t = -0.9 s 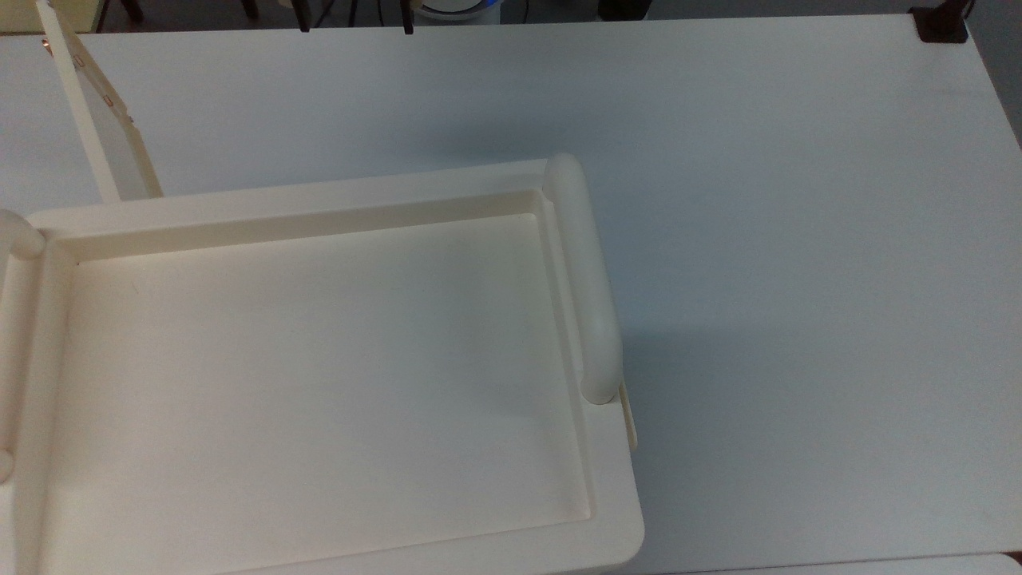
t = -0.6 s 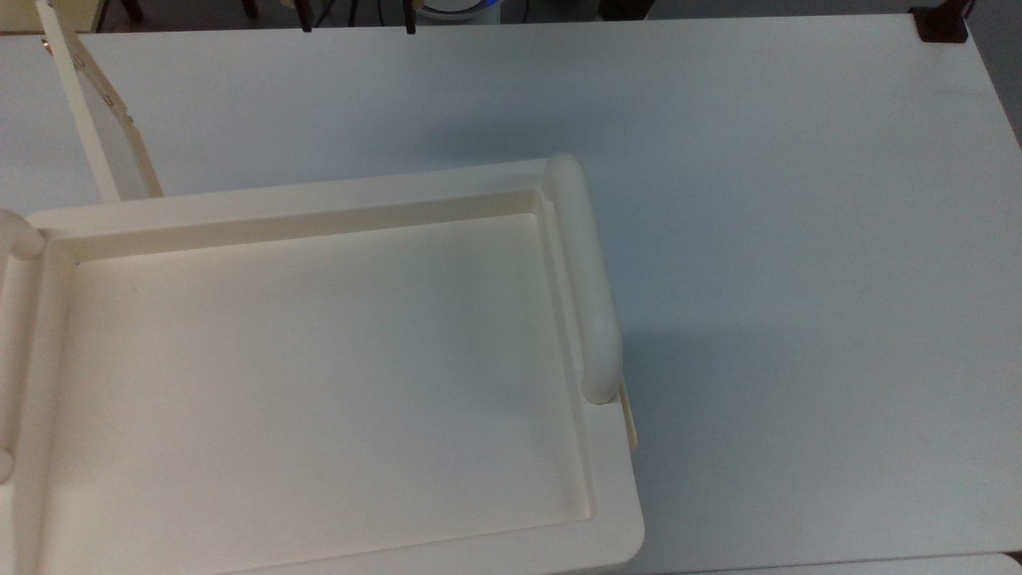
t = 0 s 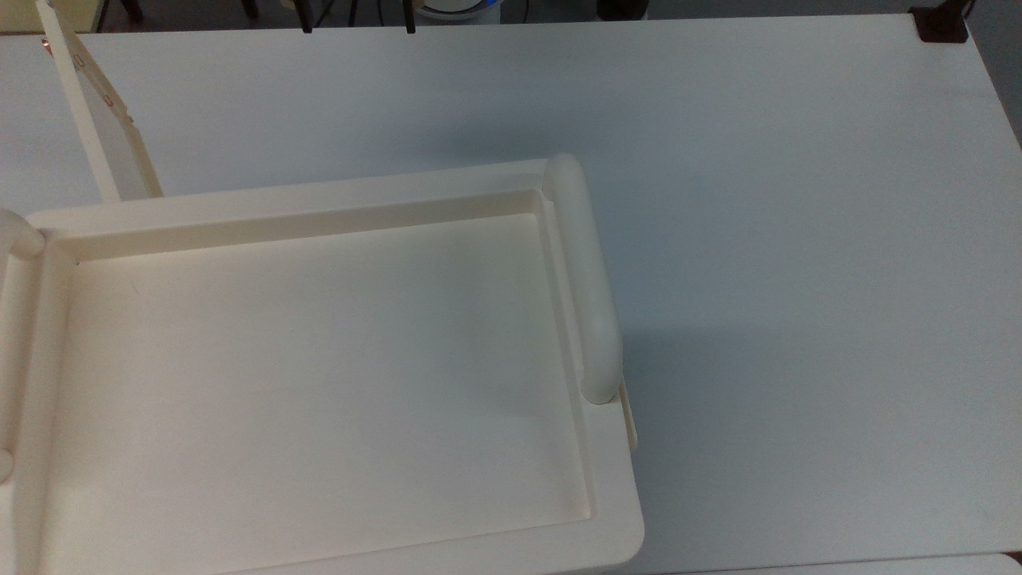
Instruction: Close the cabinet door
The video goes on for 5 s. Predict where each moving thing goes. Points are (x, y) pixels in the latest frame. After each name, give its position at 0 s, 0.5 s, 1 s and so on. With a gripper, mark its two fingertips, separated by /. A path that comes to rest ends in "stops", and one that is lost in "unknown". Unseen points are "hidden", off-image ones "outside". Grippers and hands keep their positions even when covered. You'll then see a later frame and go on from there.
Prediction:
cream cabinet door: (115, 160) (115, 160) (115, 160) (115, 160) (115, 160) (115, 160) (155, 152) (251, 154) hidden hidden hidden
gripper: (314, 34)/(408, 37) (319, 40)/(347, 41) outside outside outside outside (49, 158)/(50, 159) (177, 199)/(178, 199) (234, 219)/(235, 219) (267, 264)/(267, 264) (318, 201)/(319, 201)

